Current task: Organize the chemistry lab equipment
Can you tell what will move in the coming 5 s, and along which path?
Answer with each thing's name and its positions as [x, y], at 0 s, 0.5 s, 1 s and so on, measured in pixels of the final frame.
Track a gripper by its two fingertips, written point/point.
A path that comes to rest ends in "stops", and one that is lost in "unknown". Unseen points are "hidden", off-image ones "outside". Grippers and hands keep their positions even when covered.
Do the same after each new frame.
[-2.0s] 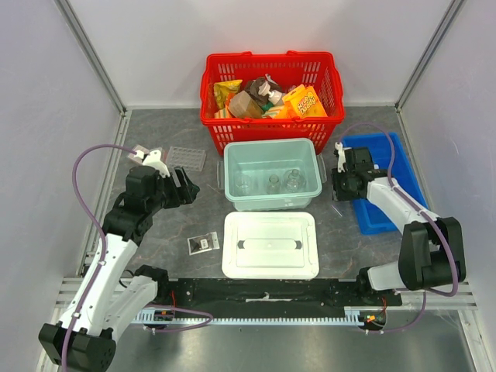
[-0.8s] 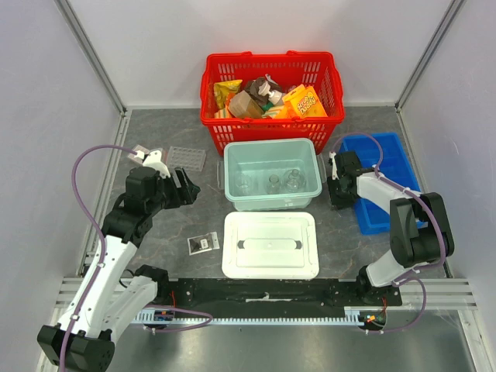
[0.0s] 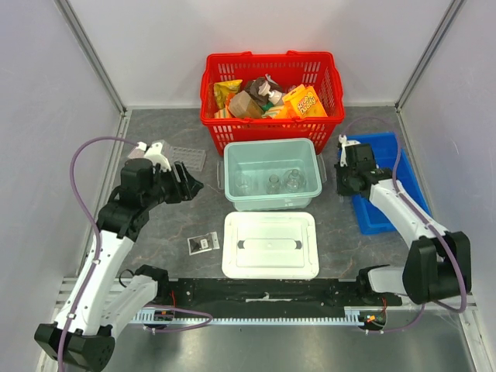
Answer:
clear glass test tube: [341, 199] [317, 172] [270, 179] [245, 184] [240, 183] [240, 182] hidden hidden hidden hidden hidden
robot's left gripper: [187, 186]/[202, 184] [205, 158]/[217, 159] [227, 163]/[237, 163] [233, 166]/[242, 166] [234, 174]/[242, 174] [237, 176]/[241, 176] [236, 175]/[237, 175] [187, 144]/[188, 144] [157, 133]/[158, 133] [161, 142]/[162, 142] [163, 144]/[164, 144]
robot's right gripper: [339, 191]/[341, 190] [323, 162]/[325, 162] [267, 175]/[269, 173] [242, 183]/[243, 181] [240, 184]/[242, 182] [239, 185]/[241, 183] [237, 187]/[243, 180] [250, 181]/[271, 161] [273, 175]/[298, 157] stops

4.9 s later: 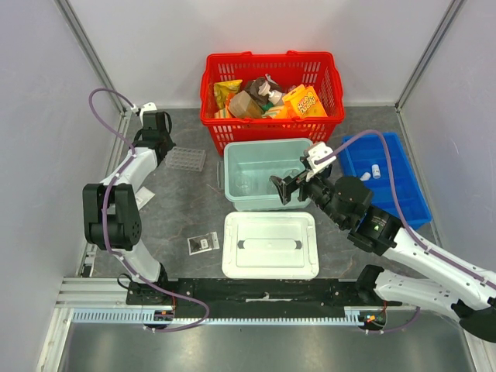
robot's left gripper: [163, 144]/[164, 143] [164, 148]/[165, 148] [165, 148]/[166, 148] [166, 148]/[167, 148] [166, 147]/[167, 147] [168, 147]/[169, 147] [169, 149]/[170, 148] [167, 151]/[173, 149] [157, 145]/[171, 140] [138, 174]/[146, 165] [134, 208]/[139, 196]
robot's right gripper: [272, 175]/[298, 158] [272, 175]/[298, 158] [272, 175]/[298, 157] [272, 174]/[298, 157] [273, 174]/[299, 157] [273, 174]/[299, 157] [273, 174]/[299, 157] [273, 174]/[299, 157] [266, 173]/[292, 157] [232, 177]/[249, 166] [195, 192]/[206, 183]

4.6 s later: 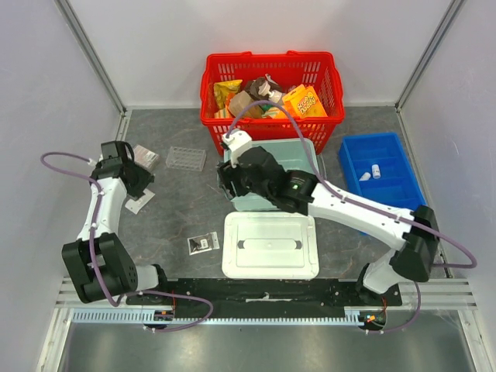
clear glass test tube: [184, 224] [184, 224] [184, 224] [184, 224] [184, 224] [185, 219] [185, 198] [190, 192] [193, 189] stops
robot's left gripper: [144, 191]/[151, 181] [130, 210]/[133, 197] [134, 207]/[137, 193] [137, 204]/[140, 191] [138, 205]/[142, 193] [145, 202]/[149, 190] [168, 186]/[174, 178] [182, 180]/[186, 174] [186, 180]/[189, 176] [187, 183]/[190, 179] [186, 187]/[190, 183]
robot's right gripper: [221, 182]/[237, 171] [189, 197]/[198, 189] [187, 214]/[193, 208] [185, 220]/[191, 214] [186, 222]/[192, 216] [189, 219]/[191, 218] [196, 205]/[197, 204] [200, 197]/[201, 195] stops

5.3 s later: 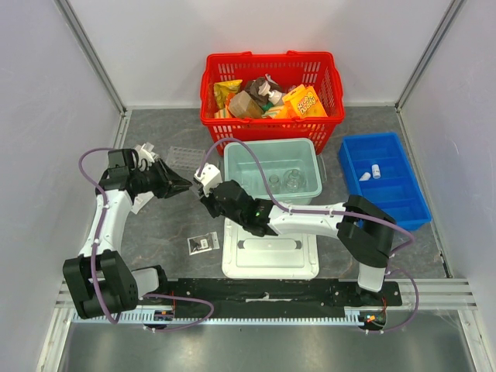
clear glass test tube: [194, 188] [191, 184] [174, 157] [176, 151] hidden hidden hidden hidden hidden hidden [182, 160]
robot's left gripper: [189, 186]/[191, 184] [189, 184]/[189, 184] [168, 147]/[168, 147] [177, 138]/[177, 138] [177, 140]/[177, 140] [178, 143]/[178, 143] [180, 144]/[180, 144] [180, 146]/[180, 146] [177, 150]/[181, 149] [167, 141]/[179, 139] [142, 163]/[150, 154]
robot's right gripper: [201, 197]/[203, 196] [198, 201]/[207, 193] [215, 185]/[239, 167] [260, 167]/[290, 152] [267, 165]/[297, 151] [268, 165]/[299, 151] [272, 163]/[302, 150] [274, 163]/[305, 150] [275, 162]/[306, 150] [275, 163]/[306, 150] [264, 173]/[293, 160]

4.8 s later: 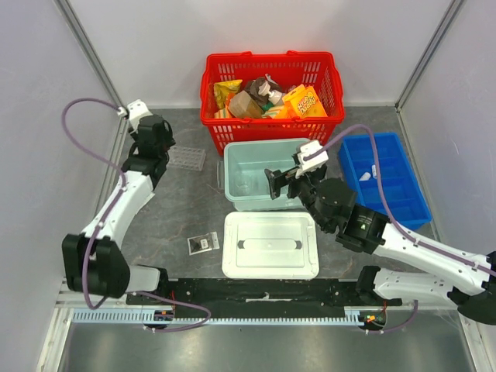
clear glass test tube: [159, 243] [159, 243] [159, 243] [159, 243] [159, 243] [168, 220] [185, 201] [202, 191] [208, 191] [210, 191] [214, 191]
robot's left gripper: [152, 140]/[163, 134] [137, 204]/[142, 195] [155, 246]/[159, 236] [159, 247]/[162, 239] [164, 245]/[165, 241] [164, 231]/[164, 230] [190, 209]/[191, 208] [206, 198]/[207, 198] [213, 199]/[214, 199] [215, 199]/[215, 198] [208, 199]/[215, 197]
robot's right gripper: [266, 169]/[296, 155] [262, 177]/[290, 162] [262, 183]/[288, 166] [263, 183]/[290, 166] [265, 182]/[292, 166] [262, 184]/[289, 168] [245, 176]/[270, 163] [218, 180]/[229, 174] [208, 187]/[214, 182] [208, 190]/[211, 188] [208, 188]/[209, 186]

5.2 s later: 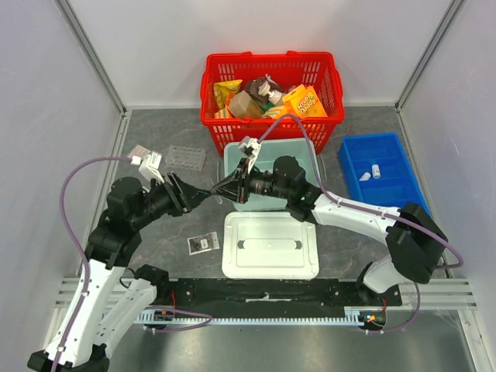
clear glass test tube: [215, 191] [219, 190] [219, 192] [218, 192] [216, 192] [210, 187] [192, 161] [180, 148] [185, 150] stops
robot's left gripper: [202, 194]/[210, 192] [205, 177]/[213, 176] [211, 181]/[216, 180] [213, 183]/[215, 183] [213, 184]/[214, 184] [202, 176]/[203, 176] [187, 150]/[188, 150] [179, 138]/[181, 138] [186, 139]/[187, 139] stops
robot's right gripper: [212, 190]/[213, 188] [218, 190]/[219, 188] [217, 190]/[218, 187] [215, 193]/[216, 190] [215, 193]/[216, 191] [213, 196]/[219, 181] [238, 185]/[256, 158] [263, 178]/[286, 153] stops

